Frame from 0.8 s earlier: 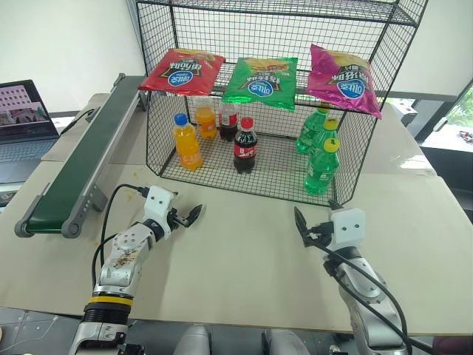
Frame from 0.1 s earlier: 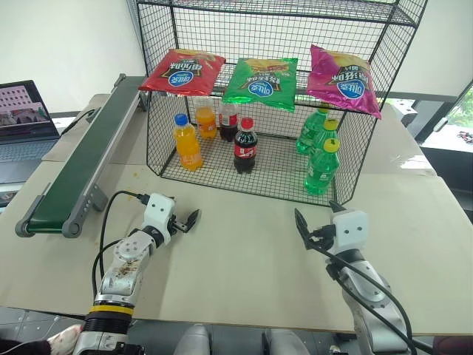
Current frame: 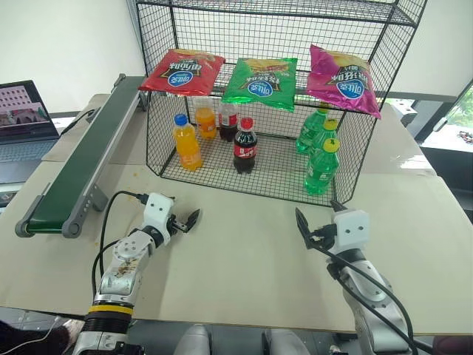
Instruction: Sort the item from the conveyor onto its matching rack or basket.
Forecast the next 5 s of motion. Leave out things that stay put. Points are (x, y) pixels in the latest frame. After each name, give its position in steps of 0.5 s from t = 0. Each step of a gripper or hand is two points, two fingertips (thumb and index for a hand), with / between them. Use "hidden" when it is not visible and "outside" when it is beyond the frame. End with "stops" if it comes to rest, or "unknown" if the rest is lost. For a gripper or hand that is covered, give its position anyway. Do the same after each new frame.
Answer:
red chip bag: (183, 72) (128, 82) (101, 78) (113, 78) (101, 105) (86, 124) (75, 145) (60, 171) (41, 205) (31, 220) (66, 133)
left gripper: (200, 209)/(175, 197) (201, 206)/(176, 195) (200, 204)/(175, 193) (197, 204)/(172, 193) (167, 203)/(141, 197) (68, 216)/(55, 210) (19, 237)/(6, 218) (21, 247)/(3, 221) (18, 248)/(2, 227) (15, 236)/(11, 231) (63, 139)/(60, 138)
right gripper: (296, 207)/(330, 200) (295, 204)/(329, 197) (293, 202)/(327, 194) (290, 202)/(323, 193) (276, 196)/(306, 180) (242, 206)/(259, 172) (218, 220)/(223, 172) (212, 222)/(216, 172) (213, 217)/(218, 168) (211, 214)/(218, 164) (227, 171)/(251, 136)
human hand: outside outside (64, 62)/(82, 80) (99, 75)/(107, 88) outside outside outside outside outside outside outside

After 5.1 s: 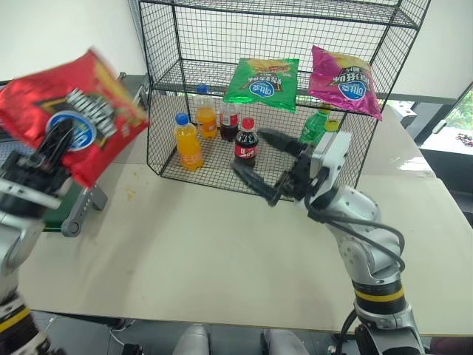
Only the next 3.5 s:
red chip bag: (72, 116) (167, 93) (182, 74) (185, 60) (184, 61) (182, 71) stops
left gripper: (73, 120)/(69, 119) (164, 91)/(160, 92) (178, 68)/(174, 70) (190, 58)/(186, 59) (179, 49)/(176, 54) (166, 48)/(176, 84) (181, 145)/(164, 152) (192, 197)/(164, 189)
right gripper: (231, 163)/(258, 131) (246, 125)/(287, 94) (252, 108)/(299, 77) (251, 101)/(299, 69) (247, 101)/(295, 71) (245, 111)/(290, 83) (269, 170)/(306, 155) (285, 204)/(317, 196)

